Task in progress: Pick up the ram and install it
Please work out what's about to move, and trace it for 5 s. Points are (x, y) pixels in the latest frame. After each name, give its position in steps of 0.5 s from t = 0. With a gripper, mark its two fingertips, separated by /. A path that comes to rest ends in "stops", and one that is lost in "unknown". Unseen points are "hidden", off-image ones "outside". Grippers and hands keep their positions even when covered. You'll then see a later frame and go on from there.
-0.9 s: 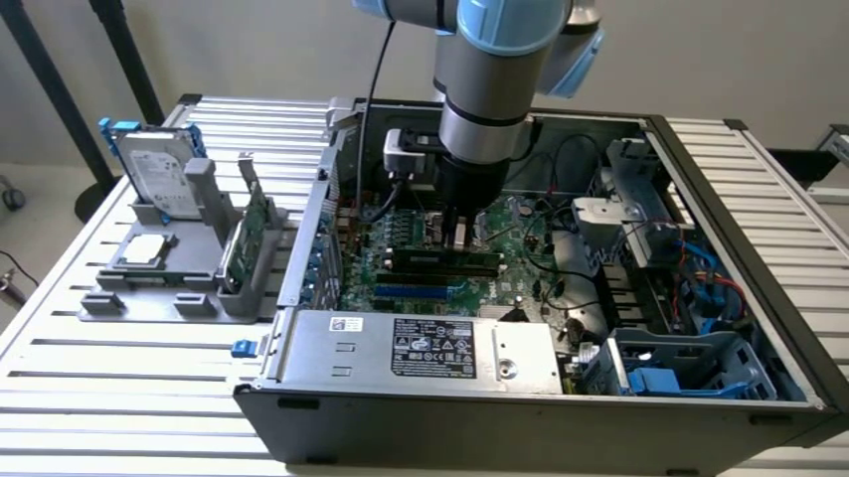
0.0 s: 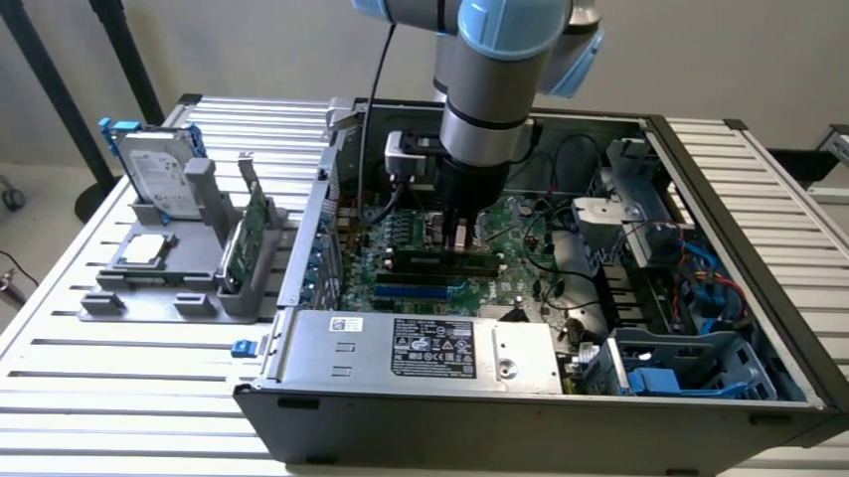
gripper: (448, 263)/(448, 266) (448, 264)/(448, 267) (448, 264)/(448, 267) (448, 264)/(448, 267) (449, 252)/(449, 263) (450, 245)/(450, 256) (450, 250)/(450, 251) stops

